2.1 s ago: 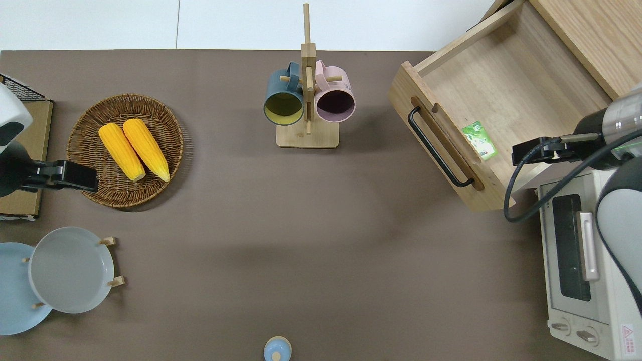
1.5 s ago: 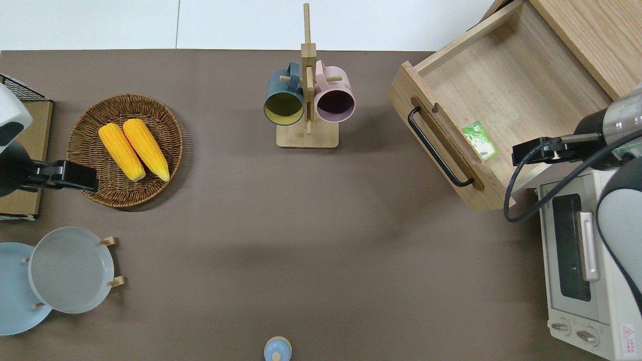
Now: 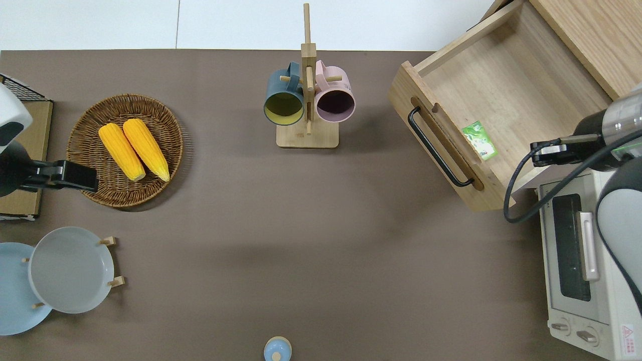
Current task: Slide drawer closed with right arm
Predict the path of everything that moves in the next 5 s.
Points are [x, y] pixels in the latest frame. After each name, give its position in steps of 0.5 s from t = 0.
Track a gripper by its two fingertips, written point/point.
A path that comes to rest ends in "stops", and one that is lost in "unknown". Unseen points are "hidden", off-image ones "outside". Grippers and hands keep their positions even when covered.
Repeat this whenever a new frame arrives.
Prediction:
wooden drawer with black handle: [507, 106] [507, 106] [507, 106] [507, 106] [507, 106] [507, 106] [507, 106] [507, 106] [507, 106] [514, 101] [526, 93]
right gripper: [536, 156]/[540, 156] [538, 161]/[542, 161] [551, 174]/[555, 174] [512, 183]/[516, 184] [454, 190]/[458, 191] [403, 187]/[407, 189] [393, 176]/[396, 179] [411, 164]/[414, 167] [426, 154]/[429, 157] [442, 141]/[446, 145] [461, 128]/[464, 132]

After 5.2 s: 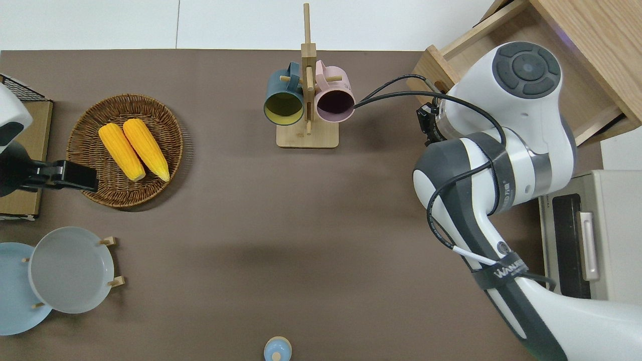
wooden drawer with black handle: [531, 90] [553, 75] [576, 60] [597, 46] [613, 36] [619, 32] stops
right gripper: [468, 122]/[471, 126] [492, 108]/[495, 112] [515, 94]/[518, 98] [537, 82]/[540, 86] [553, 73]/[556, 77] [559, 71]/[562, 75] [557, 73]/[560, 77] [514, 96]/[517, 100] [496, 116]/[499, 120] [516, 141]/[520, 143] [522, 152]/[526, 152]

